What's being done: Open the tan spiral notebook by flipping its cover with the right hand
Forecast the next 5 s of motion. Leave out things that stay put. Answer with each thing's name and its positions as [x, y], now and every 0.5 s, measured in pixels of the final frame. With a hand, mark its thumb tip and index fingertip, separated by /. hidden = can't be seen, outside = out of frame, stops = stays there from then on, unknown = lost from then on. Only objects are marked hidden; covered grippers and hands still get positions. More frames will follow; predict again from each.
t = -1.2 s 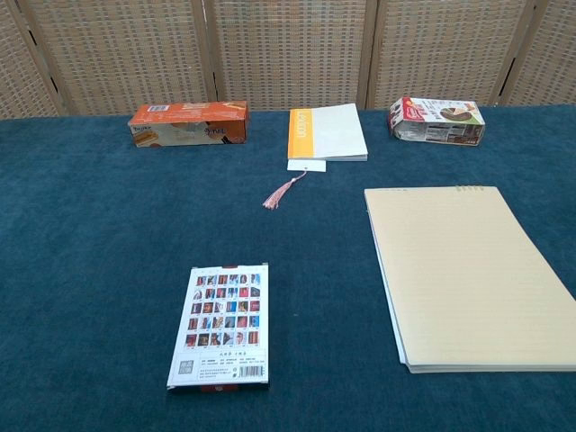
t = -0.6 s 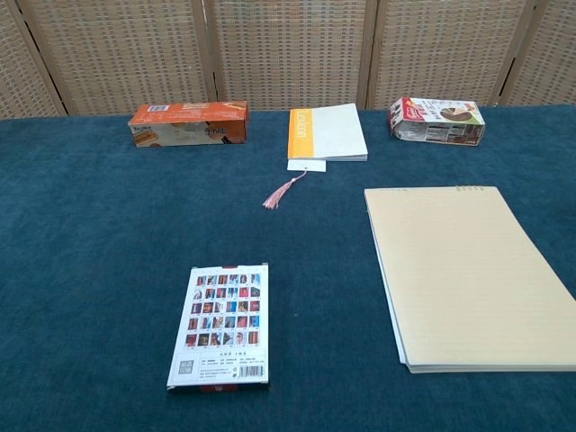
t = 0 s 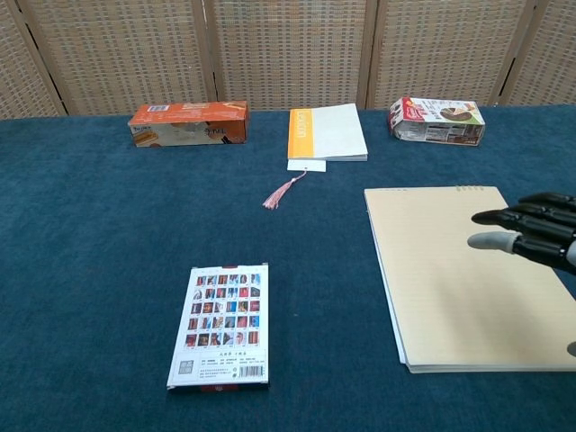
tan spiral notebook: [468, 279] [468, 279] [468, 279] [467, 278] [458, 265] [448, 252] [439, 237] [435, 224] stops
right robot hand: [568, 348]/[469, 241] [545, 354]/[447, 259] [541, 368]/[443, 277] [537, 370]/[442, 282] [522, 345]/[440, 274] [504, 321]/[433, 261] [483, 296]/[420, 237] [476, 257]/[424, 195] [469, 243]/[417, 179] [455, 227]/[427, 189] [447, 215]/[436, 195]

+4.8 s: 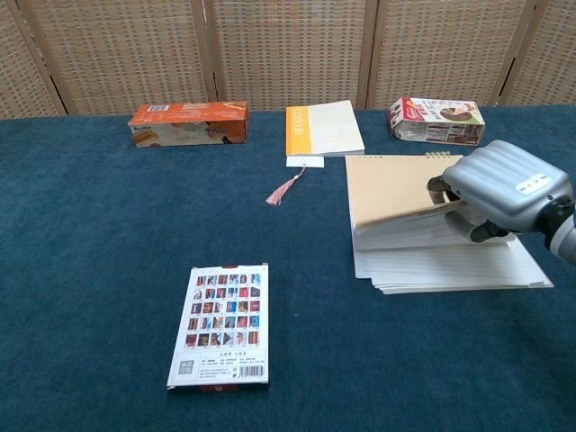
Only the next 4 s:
tan spiral notebook: [435, 223] [436, 224] [436, 265] [438, 326] [444, 342] [443, 269] [427, 240] [401, 268] [396, 274]
right robot hand: [446, 216]/[436, 198] [448, 212]/[436, 192] [484, 223]/[462, 199] [526, 278]/[502, 265] [545, 309]/[532, 292] [514, 153]/[518, 119] [453, 76]/[459, 43] [422, 68]/[409, 8] outside

